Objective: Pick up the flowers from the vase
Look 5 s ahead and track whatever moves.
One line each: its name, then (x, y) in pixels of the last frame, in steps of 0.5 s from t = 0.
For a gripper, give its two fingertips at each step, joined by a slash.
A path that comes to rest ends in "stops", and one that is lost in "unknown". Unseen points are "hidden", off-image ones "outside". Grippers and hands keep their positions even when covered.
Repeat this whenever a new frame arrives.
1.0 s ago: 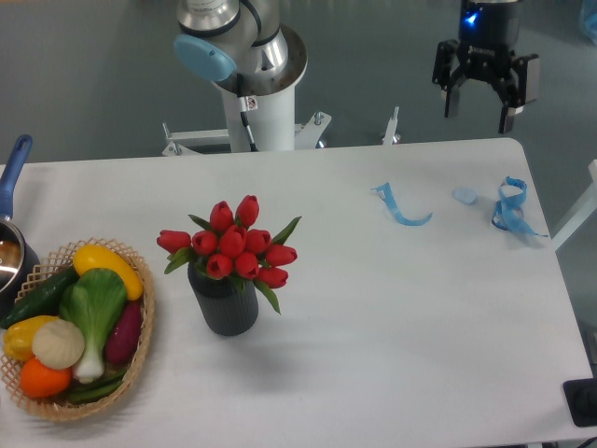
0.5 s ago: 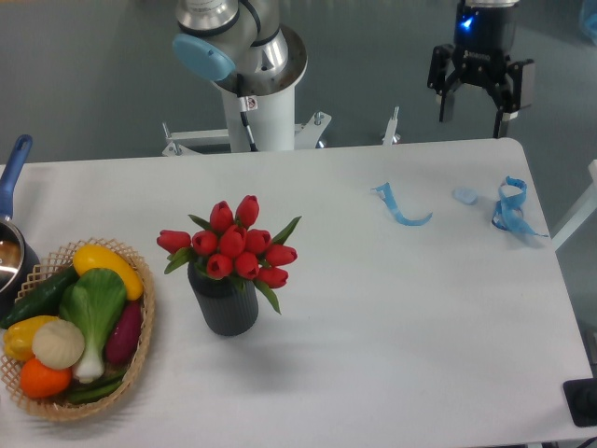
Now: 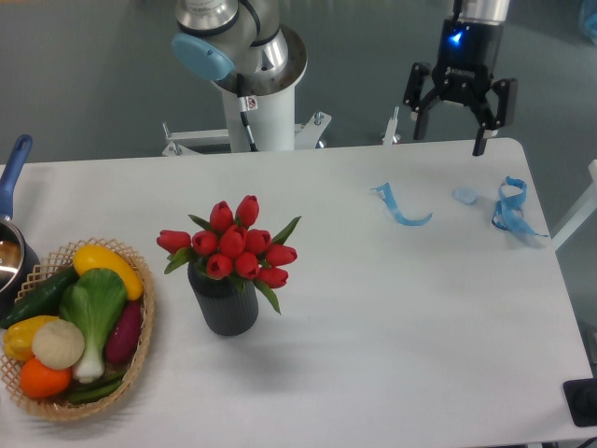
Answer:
red tulip bouquet: (231, 255) (231, 255) (231, 255) (231, 255) (231, 255) (231, 255) (231, 255) (228, 255) (221, 256) (213, 249) (201, 223)
gripper: (473, 153)/(418, 139) (415, 194)/(359, 172) (361, 218)/(310, 190) (304, 231)/(260, 197) (270, 244)/(230, 207) (261, 265)/(224, 227) (247, 278)/(212, 237) (234, 279)/(208, 246) (231, 277)/(213, 255) (228, 272)/(213, 255) (213, 247)/(197, 232)

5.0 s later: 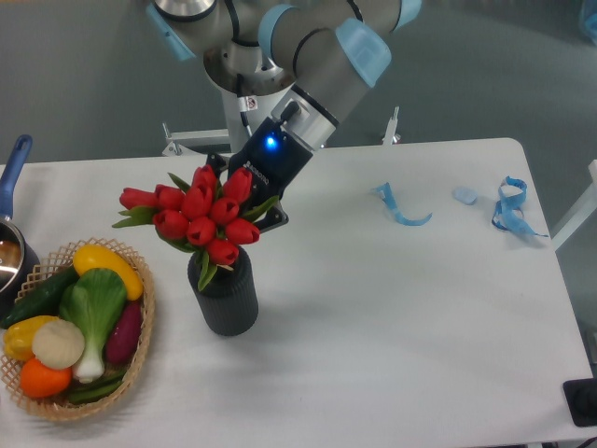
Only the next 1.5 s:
red tulip bouquet: (201, 223) (191, 189) (206, 162) (368, 153)
gripper: (213, 247)/(197, 232) (204, 220)/(186, 204) (212, 198)/(192, 183) (372, 187)/(346, 177)

